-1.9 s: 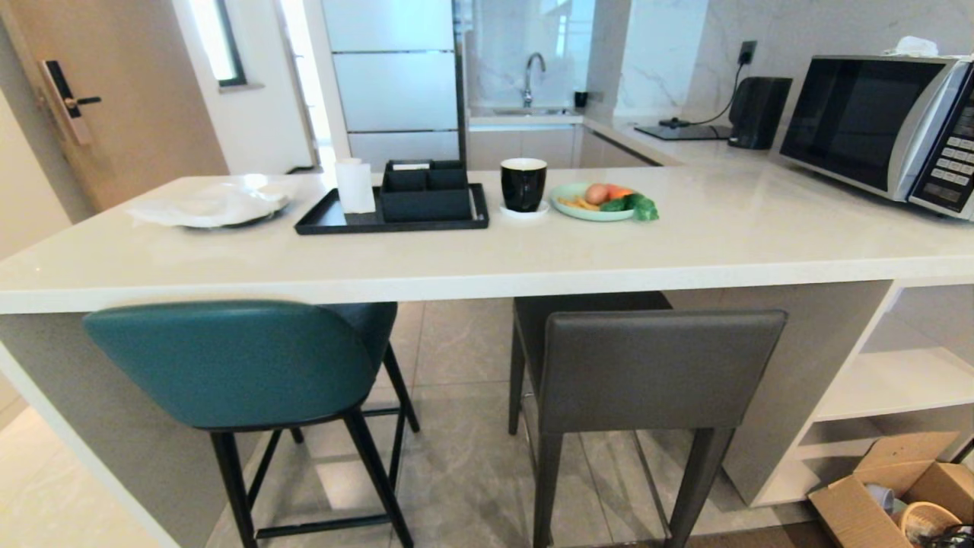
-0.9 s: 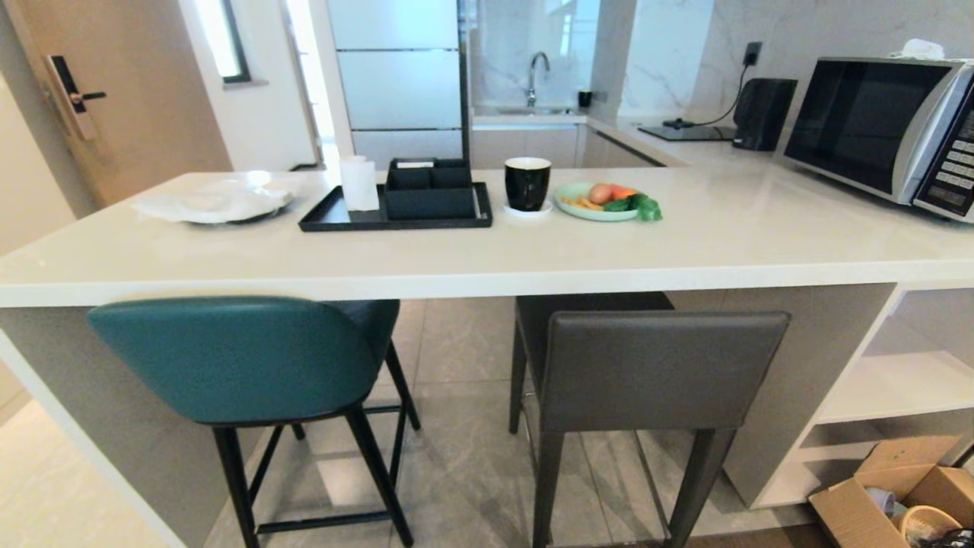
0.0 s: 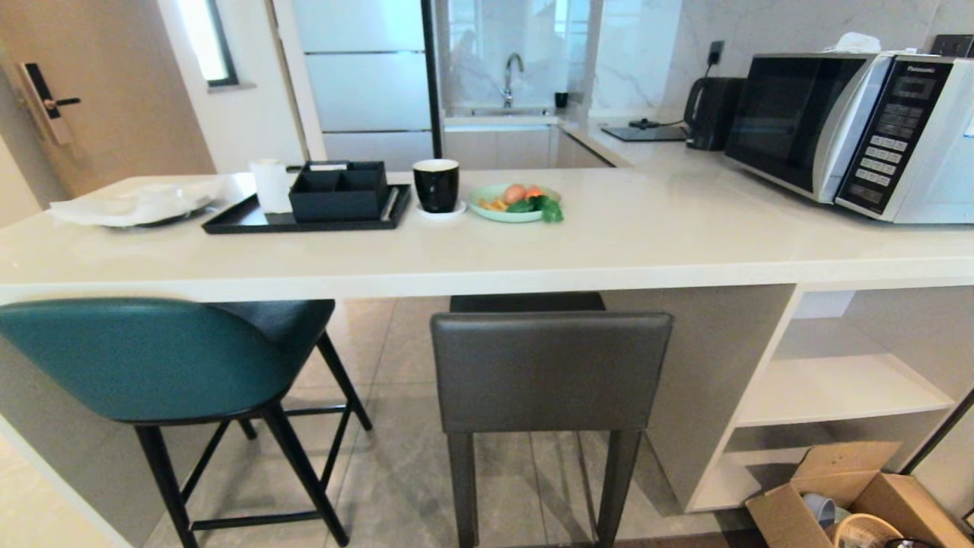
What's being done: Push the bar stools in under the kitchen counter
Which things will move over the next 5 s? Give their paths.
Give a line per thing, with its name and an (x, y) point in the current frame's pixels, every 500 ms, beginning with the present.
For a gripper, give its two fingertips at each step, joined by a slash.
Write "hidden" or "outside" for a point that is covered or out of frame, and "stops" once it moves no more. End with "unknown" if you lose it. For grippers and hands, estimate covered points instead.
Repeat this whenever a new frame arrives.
grey leather bar stool: (543, 417) (522, 417) (522, 411) (525, 413) (529, 415) (532, 422) (539, 444) stops

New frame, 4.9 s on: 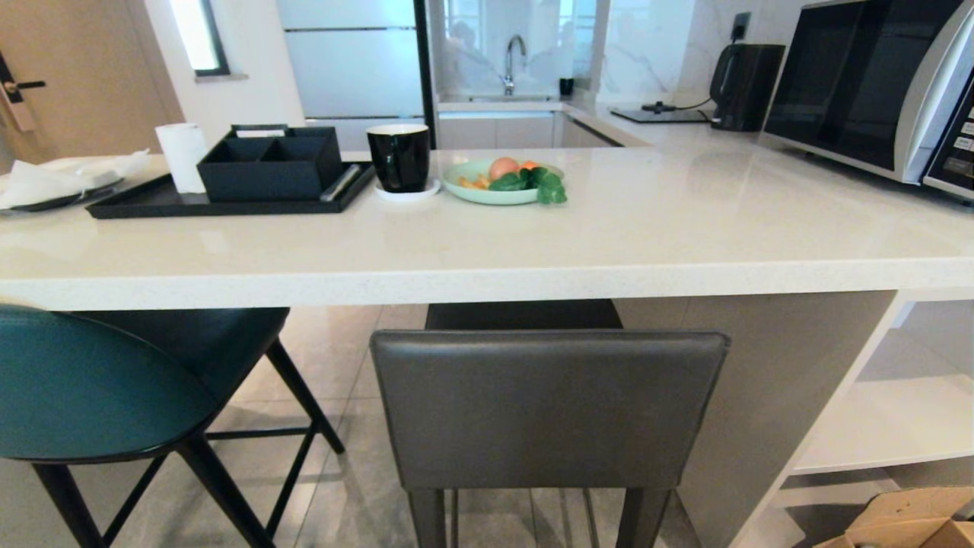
robot's left gripper: outside outside outside outside outside (110, 471)/(113, 471) (227, 461)/(229, 461) (288, 428)/(291, 428) (336, 412)/(338, 412) (363, 395)/(365, 396) (373, 403)/(375, 403)
robot's right gripper: outside outside outside outside outside (969, 465)/(971, 465) (863, 492)/(864, 492) (811, 464)/(812, 463) (775, 445)/(776, 444) (750, 413)/(751, 413) (728, 412)/(729, 412)

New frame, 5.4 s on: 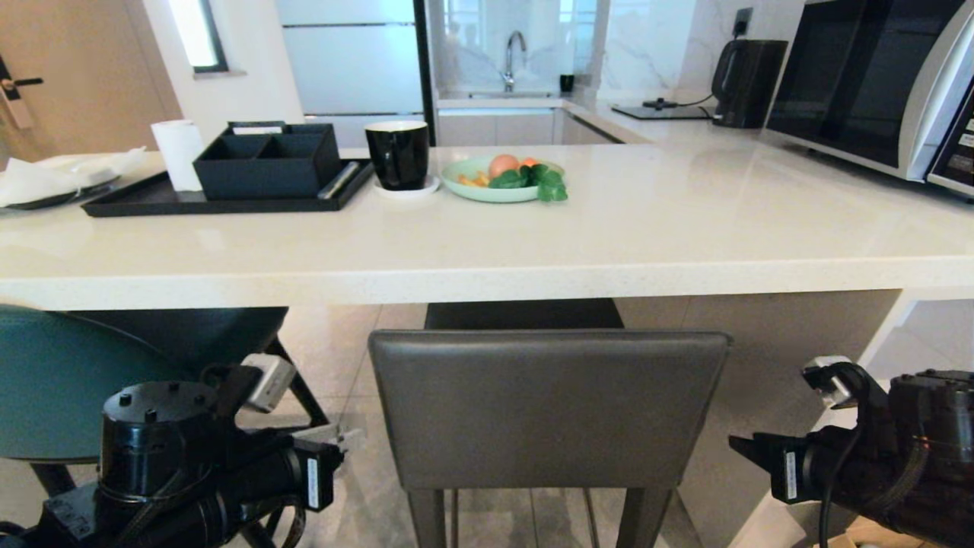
robot's left gripper: (344, 422)/(368, 426) (345, 423)/(389, 438) (353, 425)/(403, 452) (351, 423)/(405, 451) (350, 424)/(405, 453) (349, 424)/(406, 454) (349, 424)/(405, 454) (349, 425)/(406, 454) (352, 402)/(408, 428) (364, 373)/(419, 399) (370, 374)/(423, 402)
robot's right gripper: (734, 436)/(757, 432) (710, 432)/(755, 421) (711, 441)/(753, 421) (714, 438)/(763, 420) (714, 438)/(764, 419) (714, 439)/(764, 420) (714, 439)/(765, 420) (714, 439)/(765, 421) (711, 415)/(762, 397) (696, 403)/(738, 380) (696, 406)/(737, 379)

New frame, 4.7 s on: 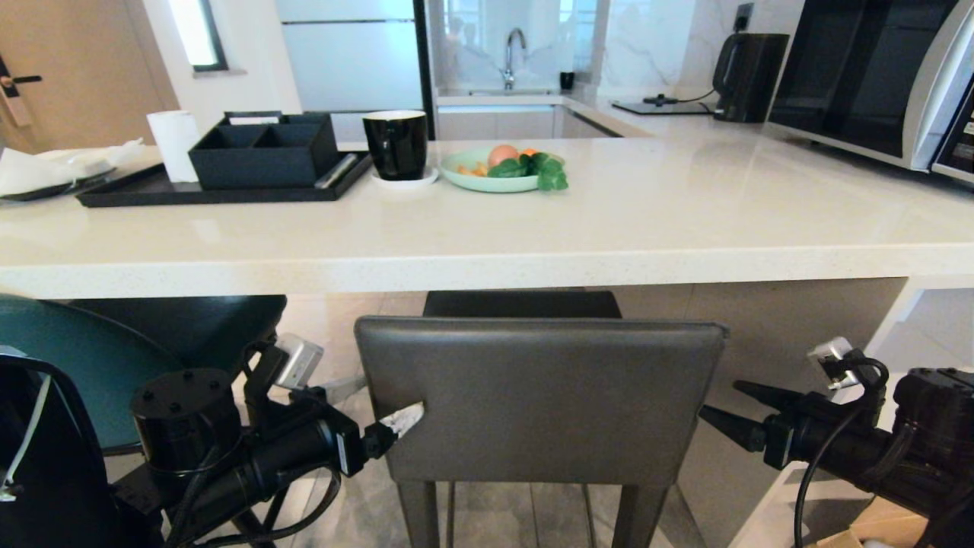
grey leather bar stool: (534, 437) (531, 438) (531, 438) (531, 438) (531, 438) (531, 438) (533, 437) (537, 433) (539, 441) (539, 451) (540, 461)
robot's left gripper: (370, 372)/(423, 399) (366, 375)/(419, 403) (375, 367)/(426, 399) (386, 366)/(436, 400) (385, 367)/(435, 399) (397, 357)/(446, 389) (412, 362)/(462, 396) (428, 372)/(478, 412) (424, 380)/(475, 425) (410, 396)/(462, 447) (407, 401)/(461, 455)
robot's right gripper: (691, 404)/(732, 379) (716, 404)/(758, 380) (711, 423)/(736, 384) (673, 418)/(694, 376) (648, 409)/(668, 368) (645, 405)/(665, 365) (645, 403)/(665, 362) (648, 409)/(668, 368) (655, 417)/(673, 372) (667, 440)/(683, 386) (680, 460)/(694, 400)

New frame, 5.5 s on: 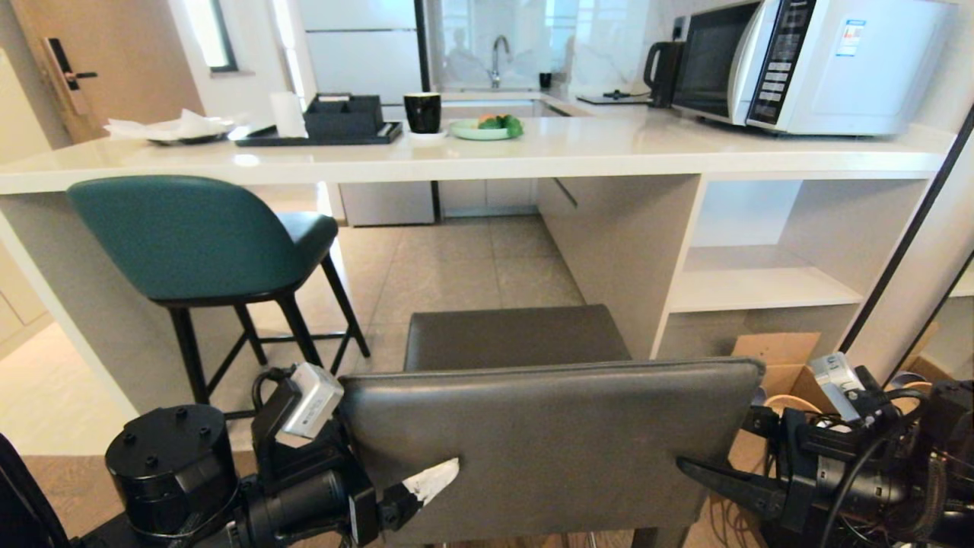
robot's left gripper: (406, 405)/(460, 459) (368, 409)/(422, 459) (336, 391)/(392, 450) (227, 382)/(302, 415) (102, 397)/(210, 396) (38, 376)/(161, 363) (5, 411)/(129, 400) outside/(45, 410) outside outside outside
robot's right gripper: (681, 459)/(695, 400) (703, 446)/(724, 398) (746, 432)/(774, 390) (812, 384)/(864, 358) (860, 339)/(950, 343) (884, 323)/outside (902, 385)/outside (958, 431)/outside outside outside outside

